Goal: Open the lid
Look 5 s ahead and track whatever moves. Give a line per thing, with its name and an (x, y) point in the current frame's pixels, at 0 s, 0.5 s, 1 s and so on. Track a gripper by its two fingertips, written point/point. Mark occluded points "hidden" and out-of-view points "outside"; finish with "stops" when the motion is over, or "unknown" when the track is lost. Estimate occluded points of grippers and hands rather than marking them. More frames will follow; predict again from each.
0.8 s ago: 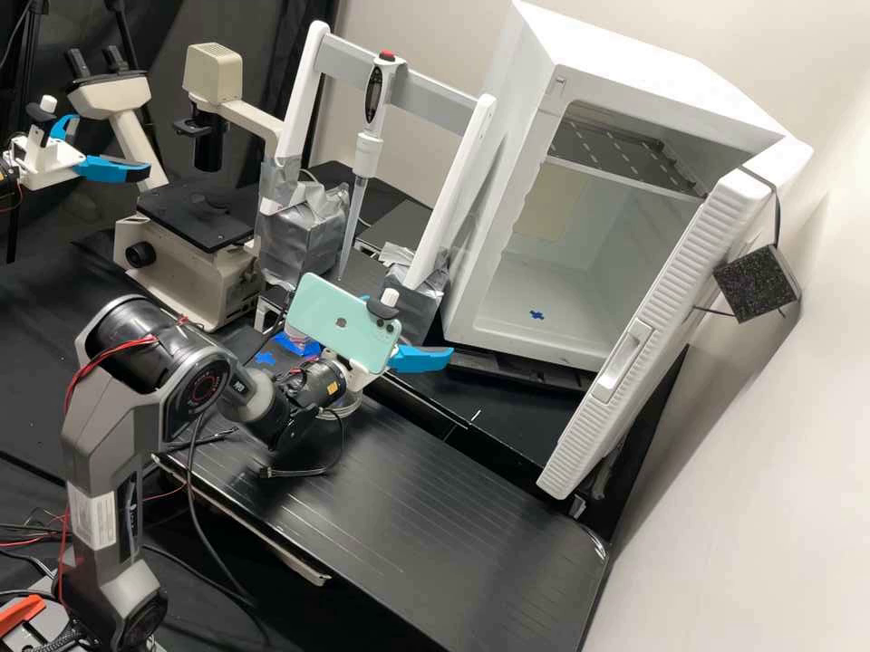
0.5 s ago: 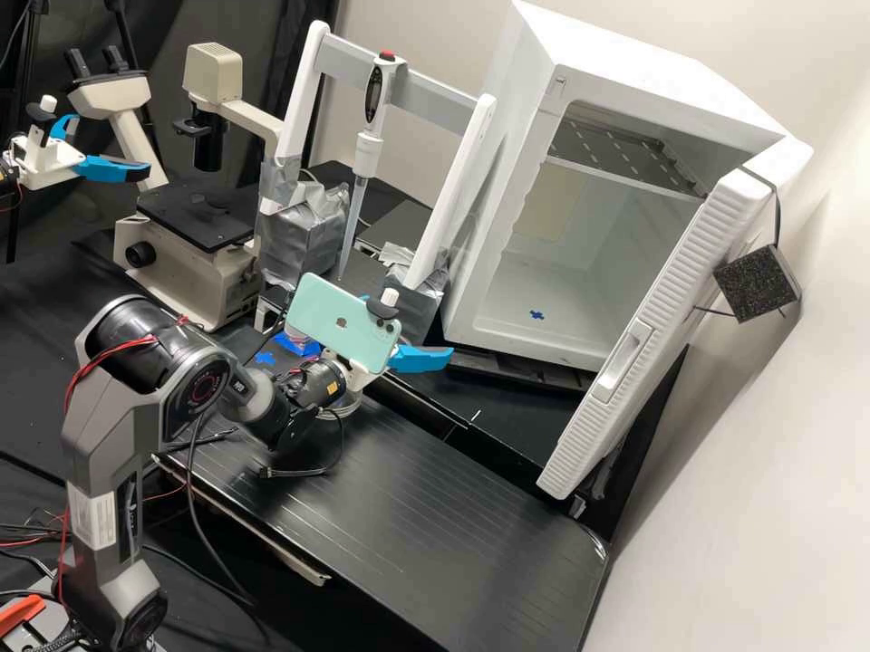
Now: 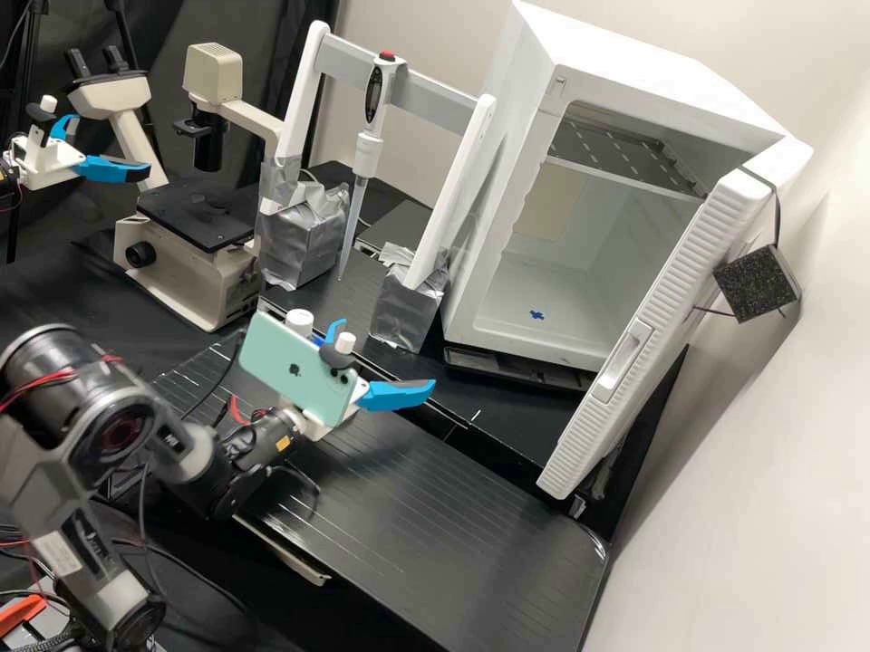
robot's right gripper: (427, 382)/(359, 333) (382, 389)/(306, 355) (380, 406)/(303, 369) (371, 401)/(291, 366) (387, 414)/(309, 370) (368, 400)/(288, 363) (378, 408)/(300, 367) (363, 398)/(317, 374) stops

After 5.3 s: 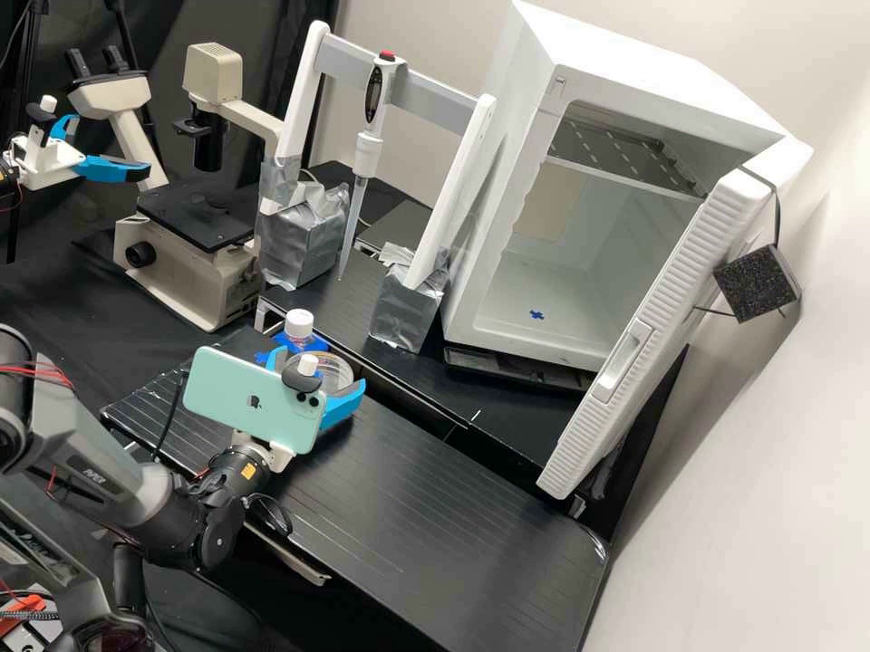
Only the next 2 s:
clear petri dish lid: (319, 376) (350, 398) (380, 419) (398, 435) (397, 441)
robot's right gripper: (357, 387)/(309, 364) (366, 391)/(319, 366) (409, 430)/(369, 393) (431, 461)/(395, 419) (438, 478)/(376, 409)

